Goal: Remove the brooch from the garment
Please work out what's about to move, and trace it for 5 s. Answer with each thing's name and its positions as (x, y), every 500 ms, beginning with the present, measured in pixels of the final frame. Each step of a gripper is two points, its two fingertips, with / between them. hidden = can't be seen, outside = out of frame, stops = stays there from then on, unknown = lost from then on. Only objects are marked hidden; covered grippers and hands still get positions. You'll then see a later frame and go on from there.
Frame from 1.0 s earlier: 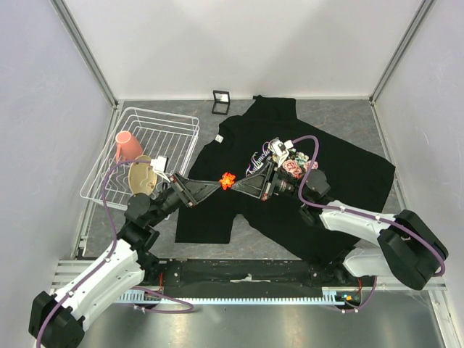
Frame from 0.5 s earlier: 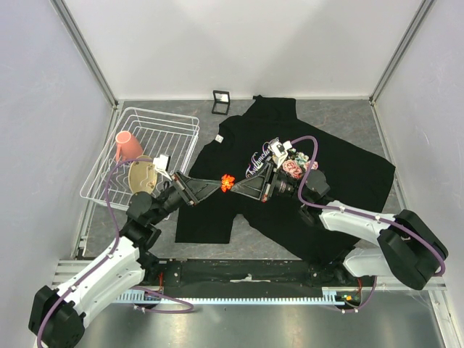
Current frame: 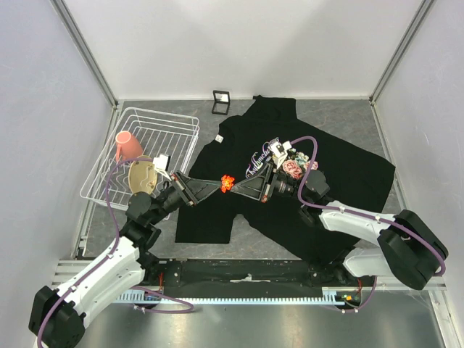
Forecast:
orange flower brooch: (228, 183) (227, 184) (229, 147) (225, 101) (223, 96) hidden hidden hidden hidden hidden (219, 108)
robot's left gripper: (221, 182)/(221, 182) (221, 183)/(221, 183) (224, 148)/(224, 148) (224, 95)/(224, 95) (219, 98)/(219, 98) (218, 100)/(218, 100) (219, 102)/(219, 102) (219, 101)/(219, 101) (218, 103)/(218, 102) (217, 111)/(220, 99) (215, 107)/(221, 90)
robot's right gripper: (232, 188)/(232, 188) (232, 188)/(232, 187) (260, 173)/(273, 172) (268, 176)/(283, 174) (275, 166)/(292, 163) (274, 169)/(292, 165) stops

